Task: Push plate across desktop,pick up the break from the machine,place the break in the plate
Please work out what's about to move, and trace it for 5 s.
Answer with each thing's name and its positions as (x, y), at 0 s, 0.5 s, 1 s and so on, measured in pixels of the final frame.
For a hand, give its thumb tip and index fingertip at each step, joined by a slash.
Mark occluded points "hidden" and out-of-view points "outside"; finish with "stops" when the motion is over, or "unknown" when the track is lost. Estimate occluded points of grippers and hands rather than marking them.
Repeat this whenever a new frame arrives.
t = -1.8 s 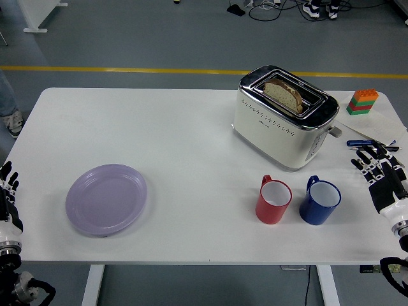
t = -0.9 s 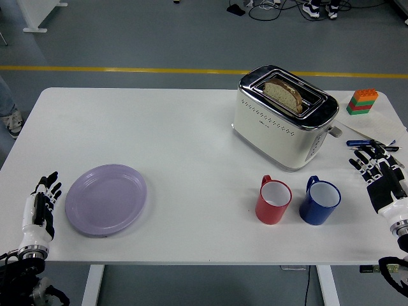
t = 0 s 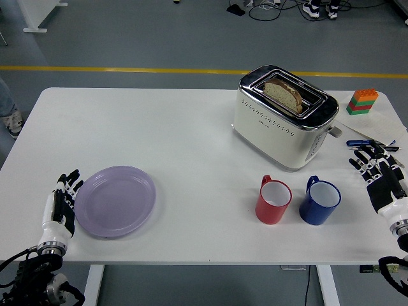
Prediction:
purple plate: (115, 201) (126, 205) (136, 207) (144, 208) (153, 209) (166, 211) (177, 212) (189, 212) (198, 212) (204, 212) (207, 212)
left robot hand: (64, 175)/(78, 170) (75, 177)/(90, 172) (79, 178)/(96, 173) (87, 178)/(104, 173) (95, 176)/(113, 172) (108, 174)/(126, 169) (120, 173)/(138, 169) (131, 171)/(150, 167) (140, 169)/(158, 166) (146, 167)/(164, 164) (144, 161)/(162, 157)
right robot hand: (372, 142)/(361, 146) (371, 142)/(360, 146) (370, 142)/(359, 147) (369, 141)/(358, 146) (367, 141)/(357, 146) (366, 141)/(355, 146) (365, 141)/(354, 146) (364, 141)/(353, 146) (363, 141)/(352, 146) stops

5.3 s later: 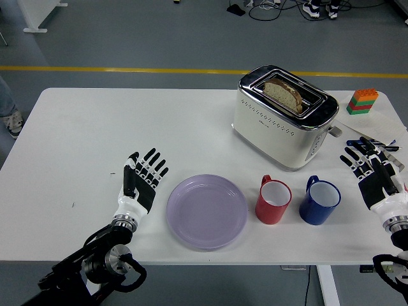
slice of bread: (280, 105) (280, 105) (280, 105) (280, 105) (280, 105) (280, 105) (281, 103) (283, 100) (297, 74) (300, 38) (239, 101)
left robot hand: (137, 153)/(154, 149) (93, 136)/(112, 130) (49, 130)/(70, 122) (23, 124)/(46, 115) (21, 123)/(44, 114) (24, 123)/(48, 115) (27, 123)/(50, 114) (27, 122)/(49, 113) (26, 126)/(48, 117) (31, 140)/(50, 132) (45, 154)/(65, 147)
right robot hand: (361, 137)/(351, 142) (375, 109)/(368, 101) (351, 79)/(354, 52) (298, 71)/(305, 40) (273, 85)/(276, 54) (267, 95)/(272, 67) (274, 96)/(279, 72) (277, 89)/(282, 69) (294, 60)/(300, 40) (303, 21)/(312, 5) (245, 80)/(254, 61)

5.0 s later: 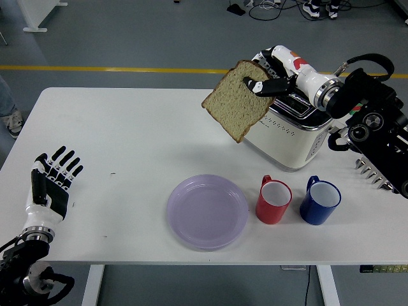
slice of bread: (239, 101) (210, 173) (207, 191) (209, 202) (208, 207) (205, 206) (204, 203) (208, 204) stops
left robot hand: (45, 154)/(65, 147) (49, 153)/(68, 146) (48, 153)/(68, 147) (47, 155)/(68, 148) (48, 156)/(68, 149) (46, 155)/(67, 148) (44, 153)/(65, 146) (40, 143)/(61, 135) (26, 126)/(50, 117) (26, 130)/(50, 122) (33, 131)/(55, 124)
right robot hand: (245, 80)/(254, 61) (212, 152)/(220, 134) (208, 171)/(215, 154) (210, 182)/(216, 165) (209, 187)/(213, 169) (206, 186)/(208, 168) (205, 169)/(205, 153) (228, 106)/(226, 94) (317, 69)/(308, 75) (359, 115)/(349, 119) (363, 116)/(353, 120)

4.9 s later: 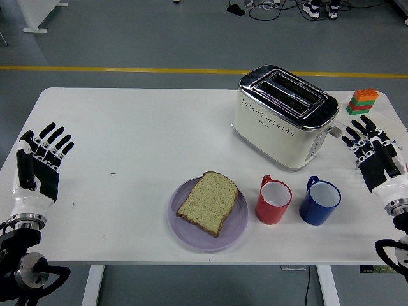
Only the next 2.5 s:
left robot hand: (31, 131)/(54, 124) (38, 131)/(61, 125) (47, 126)/(68, 124) (51, 118)/(72, 116) (49, 118)/(71, 115) (43, 117)/(65, 115)
right robot hand: (362, 116)/(353, 120) (364, 116)/(355, 120) (365, 118)/(356, 123) (366, 120)/(357, 126) (369, 123)/(361, 128) (367, 124)/(359, 129)

